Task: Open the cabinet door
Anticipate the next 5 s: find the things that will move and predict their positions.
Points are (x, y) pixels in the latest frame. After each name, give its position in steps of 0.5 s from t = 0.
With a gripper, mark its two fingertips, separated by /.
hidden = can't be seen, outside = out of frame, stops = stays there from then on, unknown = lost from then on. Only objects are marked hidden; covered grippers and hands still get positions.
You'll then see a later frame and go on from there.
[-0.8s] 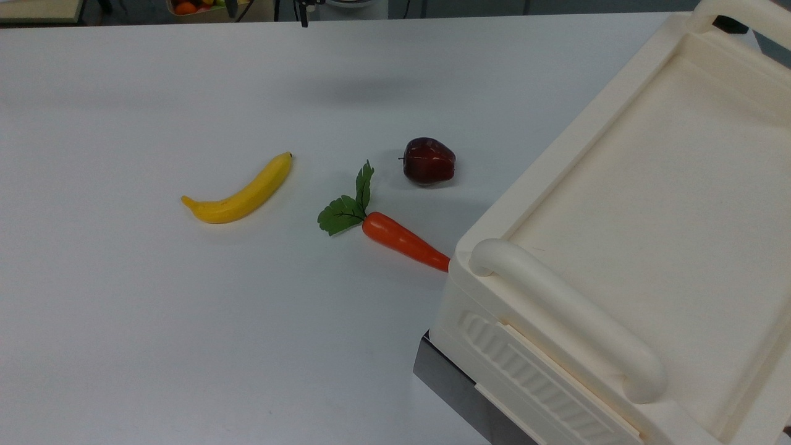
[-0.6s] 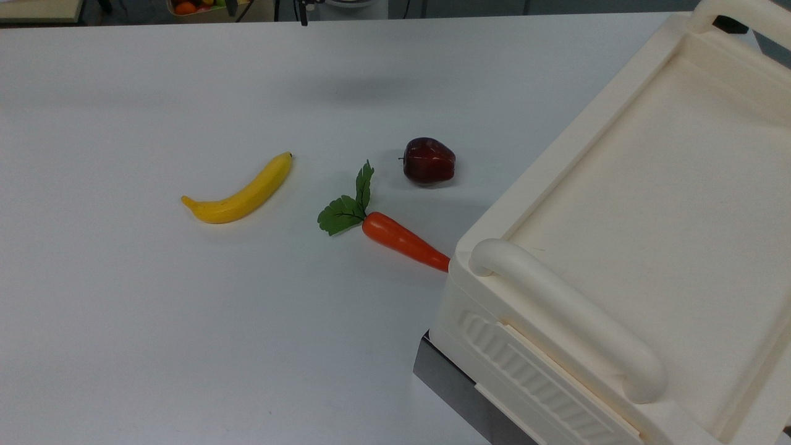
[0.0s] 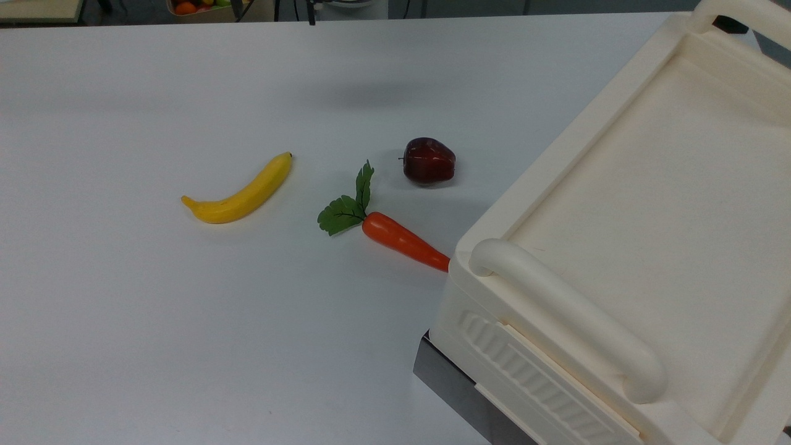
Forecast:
cream cabinet door with copper handle: hidden hidden hidden hidden hidden hidden hidden hidden (531, 176) (515, 169) (503, 164)
gripper: (248, 15)/(315, 21) (358, 38)/(430, 25) (480, 67)/(539, 33) (539, 95)/(589, 56) (560, 120)/(606, 82) (580, 120)/(600, 102) (589, 114)/(596, 108) (589, 114)/(595, 108) (564, 103)/(572, 97) (507, 102)/(522, 90) (444, 33)/outside

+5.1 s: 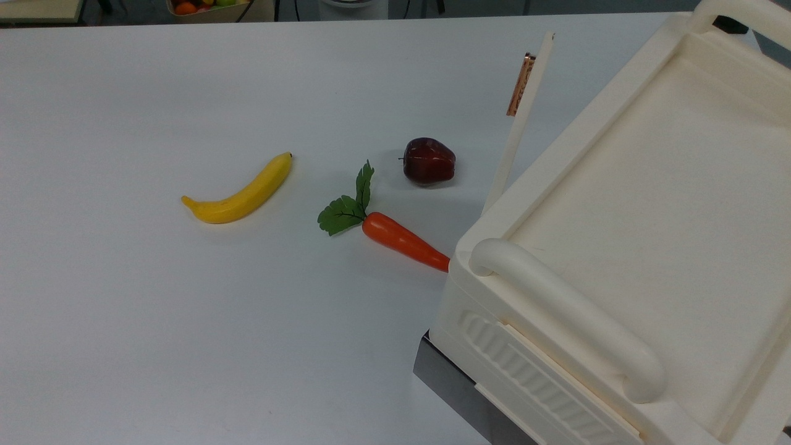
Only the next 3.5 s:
cream cabinet door with copper handle: (501, 163) (497, 162) (495, 162) (473, 161) (402, 178) (353, 210) (347, 218) (353, 208)
gripper: (444, 6)/outside outside (566, 28)/outside (523, 60)/(594, 30) (393, 77)/(475, 59) (372, 79)/(451, 62) (331, 63)/(403, 56) (313, 48)/(380, 49)

